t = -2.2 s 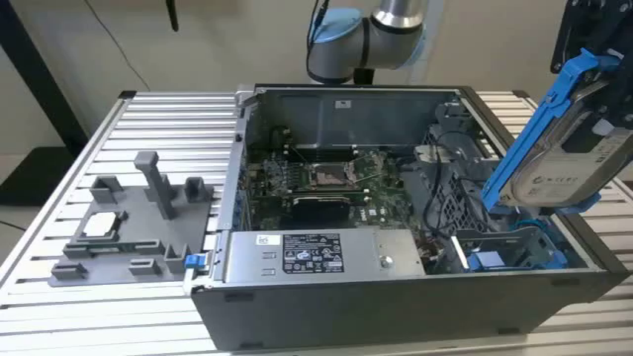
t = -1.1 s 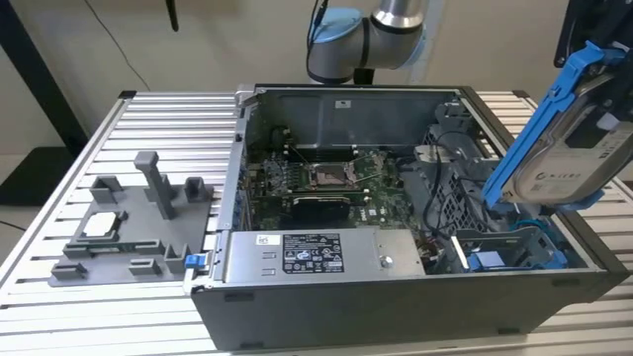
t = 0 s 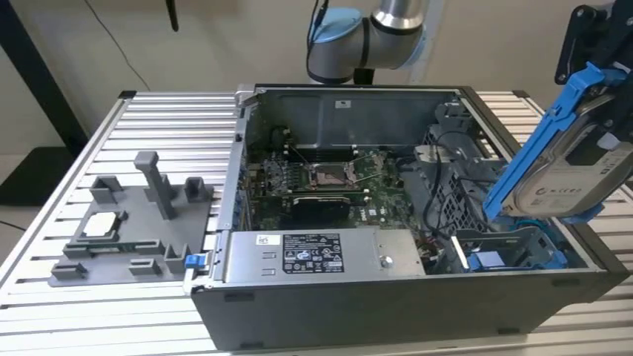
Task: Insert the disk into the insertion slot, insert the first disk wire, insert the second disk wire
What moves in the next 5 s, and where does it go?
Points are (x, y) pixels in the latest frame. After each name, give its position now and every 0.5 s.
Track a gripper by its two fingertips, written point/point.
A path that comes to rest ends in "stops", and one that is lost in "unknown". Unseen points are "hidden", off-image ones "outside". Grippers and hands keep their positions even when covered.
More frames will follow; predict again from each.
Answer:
hard disk in blue caddy: (579, 154) (576, 163) (573, 171) (568, 178) (564, 184) (557, 189) (550, 195) (542, 202) (531, 214) (520, 226) (509, 238)
gripper: (568, 151)/(568, 151) (563, 160)/(563, 160) (560, 168)/(560, 168) (556, 175)/(556, 175) (552, 182)/(552, 182) (547, 188)/(547, 188) (541, 192)/(541, 192) (533, 195)/(533, 195) (527, 199)/(527, 199) (521, 203)/(521, 203) (517, 208)/(517, 208)

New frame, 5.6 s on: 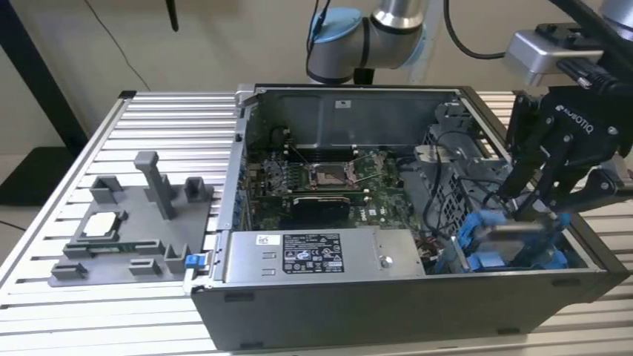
hard disk in blue caddy: (497, 252) (495, 255) (493, 258) (492, 262) stops
gripper: (501, 170)/(545, 232) (505, 162)/(550, 223) (503, 157)/(545, 216) (499, 156)/(538, 215) (501, 153)/(537, 212) (509, 188)/(509, 188) (508, 187)/(508, 187) (511, 192)/(511, 192) (520, 208)/(520, 208) (520, 217)/(520, 217) (520, 218)/(520, 218)

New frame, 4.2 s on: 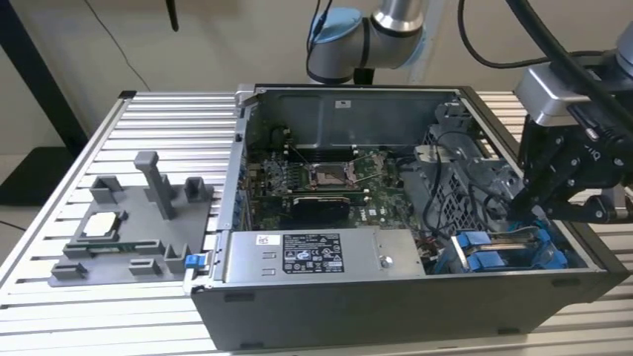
gripper: (520, 213)/(520, 213) (520, 218)/(520, 218) (520, 218)/(520, 218) (520, 218)/(520, 218) (520, 219)/(520, 219) (519, 224)/(519, 224) (520, 227)/(520, 227) (527, 229)/(527, 229) stops

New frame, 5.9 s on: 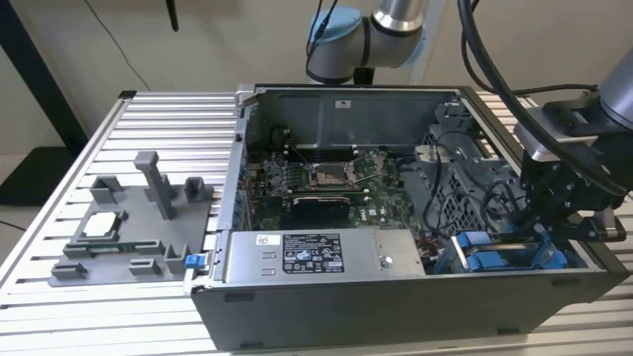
gripper: (524, 230)/(524, 230) (522, 233)/(522, 233) (511, 198)/(547, 260) (517, 189)/(556, 251) (525, 177)/(566, 240) (529, 173)/(571, 236) (536, 172)/(577, 235) (544, 209)/(544, 209) (541, 202)/(541, 202) (532, 198)/(532, 198) (517, 196)/(517, 196)

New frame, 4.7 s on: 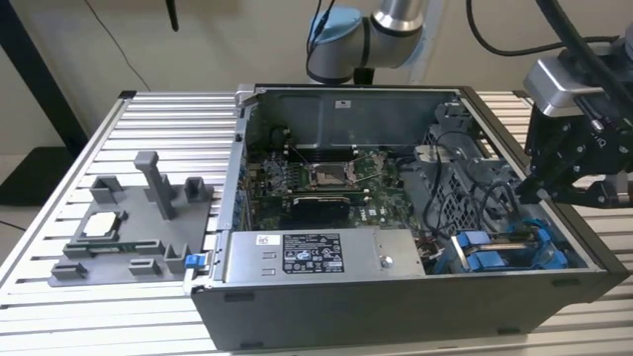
gripper: (526, 197)/(526, 197) (509, 197)/(509, 197) (502, 201)/(502, 201) (505, 208)/(505, 208) (505, 209)/(505, 209) (505, 209)/(505, 209) (504, 211)/(504, 211) (503, 216)/(503, 216) (504, 221)/(504, 221) (504, 225)/(504, 225) (504, 227)/(504, 227)

